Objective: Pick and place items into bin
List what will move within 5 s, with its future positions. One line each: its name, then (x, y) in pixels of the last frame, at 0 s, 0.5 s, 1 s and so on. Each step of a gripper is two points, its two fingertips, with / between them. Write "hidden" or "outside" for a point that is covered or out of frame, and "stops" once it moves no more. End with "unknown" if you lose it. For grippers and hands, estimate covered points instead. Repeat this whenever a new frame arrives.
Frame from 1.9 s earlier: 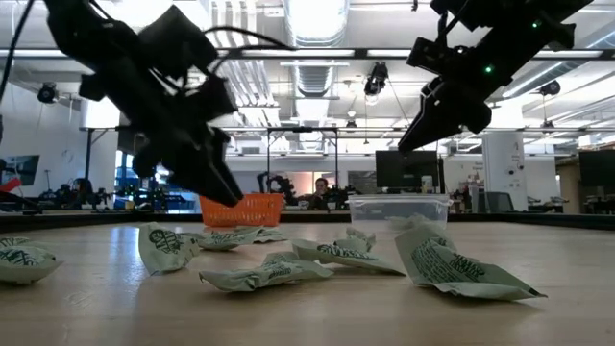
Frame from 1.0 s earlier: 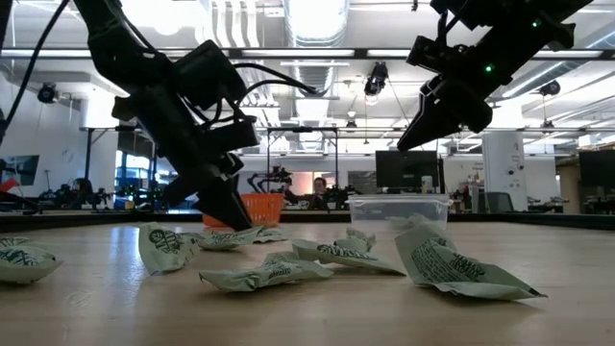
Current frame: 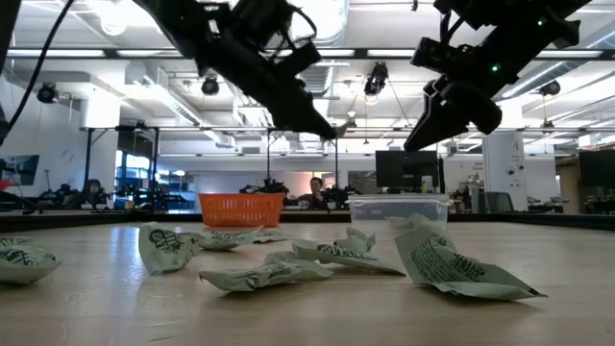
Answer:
pale green sachet: (337, 132) (373, 165) (392, 196) (396, 213) stops
pale green sachet: (270, 235) (270, 235) (270, 235) (270, 235) (270, 235) (270, 235) (270, 235) (272, 236) (281, 231) (278, 213) (251, 141)
robot's left gripper: (330, 137)/(330, 138) (372, 169)/(372, 169) (374, 181)/(376, 184) (338, 140)/(336, 142) (266, 169)/(259, 169) (268, 200)/(267, 199) (270, 223)/(267, 225) (273, 237)/(266, 243) (274, 236)/(272, 238) (271, 205)/(271, 205) (245, 132)/(245, 132)
robot's right gripper: (406, 151)/(406, 149) (413, 127)/(412, 125) (417, 131)/(416, 130) (405, 125)/(402, 125) (391, 143)/(387, 142) stops

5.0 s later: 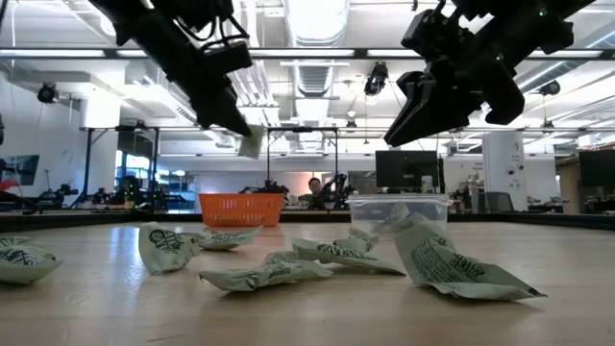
pale green sachet: (251, 141) (234, 168) hidden hidden hidden hidden hidden hidden hidden hidden hidden
pale green sachet: (356, 242) (356, 242) (356, 242) (356, 242) (356, 242) (356, 242) (357, 243) (351, 231) (342, 204) (353, 160) (389, 176)
robot's left gripper: (245, 132)/(245, 132) (230, 158)/(230, 158) (229, 149)/(234, 157) (229, 128)/(232, 133) (215, 125)/(216, 128) stops
robot's right gripper: (390, 145)/(386, 144) (390, 146)/(386, 144) (395, 143)/(390, 143) (387, 145)/(373, 151) (375, 201)/(351, 207) (367, 233)/(345, 235) (366, 242)/(351, 242) (355, 243)/(355, 243) (338, 201)/(338, 201) (362, 152)/(362, 152) (398, 166)/(398, 166)

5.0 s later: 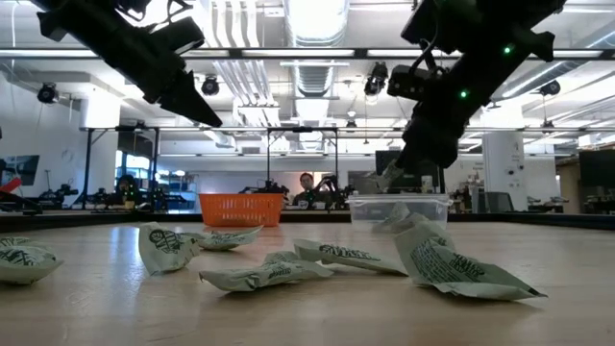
pale green sachet: (389, 176) (391, 205) (392, 223) stops
pale green sachet: (191, 238) (191, 238) (191, 238) (191, 238) (191, 238) (190, 238) (188, 238) (186, 237) (219, 160) (224, 147) (224, 170)
robot's left gripper: (216, 122)/(218, 124) (216, 124)/(218, 126) (209, 139)/(207, 136) (212, 185)/(207, 184) (213, 231)/(206, 235) (206, 233)/(196, 234) (198, 237)/(190, 237) (198, 235)/(197, 235) (240, 155)/(240, 155) (233, 144)/(233, 144) (231, 168)/(231, 168)
robot's right gripper: (398, 166)/(398, 166) (408, 177)/(409, 174) (406, 170)/(409, 161) (406, 143)/(408, 137) (409, 148)/(410, 143) stops

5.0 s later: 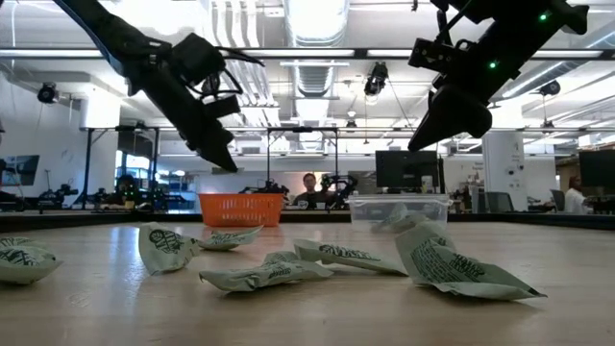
robot's left gripper: (231, 168)/(231, 168) (233, 165)/(237, 170) (231, 162)/(229, 164) (163, 177)/(151, 174) (97, 172)/(80, 161) (42, 226)/(20, 224) (6, 238)/outside (22, 202)/outside (1, 222)/outside outside (16, 243)/outside
robot's right gripper: (410, 149)/(411, 147) (410, 149)/(411, 146) (409, 148)/(409, 146) (408, 150)/(409, 147) (406, 148)/(407, 145) (402, 145)/(403, 142) (395, 138)/(395, 136) stops

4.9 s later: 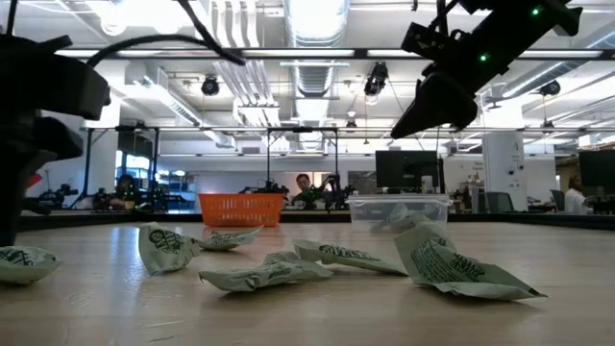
pale green sachet: hidden hidden (58, 215) (162, 175) (229, 165) hidden hidden hidden hidden hidden hidden
robot's left gripper: outside (24, 241)/(14, 245) (91, 209)/(91, 209) (206, 149)/(206, 149) (244, 160)/(244, 160) (246, 170)/(245, 174) (250, 152)/(250, 159) (229, 149)/(227, 155) (217, 150)/(215, 156) (200, 150)/(198, 155) (193, 156)/(189, 162)
robot's right gripper: (393, 137)/(394, 134) (392, 136)/(393, 134) (392, 136)/(393, 134) (392, 136)/(393, 134) (393, 138)/(394, 135) (395, 140)/(395, 137) (396, 142)/(396, 139) (374, 99)/(369, 101) (342, 110)/(335, 112) (308, 173)/(298, 177) (333, 225)/(313, 228)

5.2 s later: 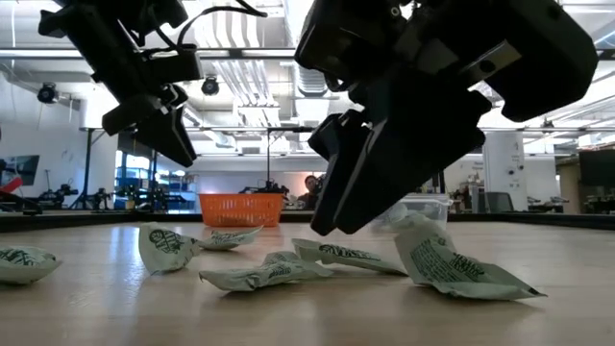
pale green sachet: (348, 257) (348, 257) (348, 257) (349, 259) (350, 226) (357, 153) (380, 149) (398, 196) (401, 217) stops
pale green sachet: (265, 276) (265, 276) (265, 276) (260, 264) (260, 268) (259, 276) stops
robot's left gripper: (192, 156)/(189, 162) (193, 156)/(191, 161) (193, 156)/(191, 161) (193, 156)/(191, 161) (193, 156)/(190, 161) (191, 158)/(188, 164) (190, 159)/(188, 164) (191, 159)/(188, 164) (229, 136)/(223, 133) (241, 190)/(230, 190) (242, 206)/(228, 206)
robot's right gripper: (341, 230)/(320, 232) (342, 246)/(325, 245) (343, 254)/(328, 252) (344, 263)/(336, 262) (331, 250)/(331, 250) (338, 159)/(338, 159) (377, 142)/(377, 142) (386, 172)/(386, 171) (385, 173)/(386, 167) (393, 175)/(390, 167) (393, 169)/(389, 163)

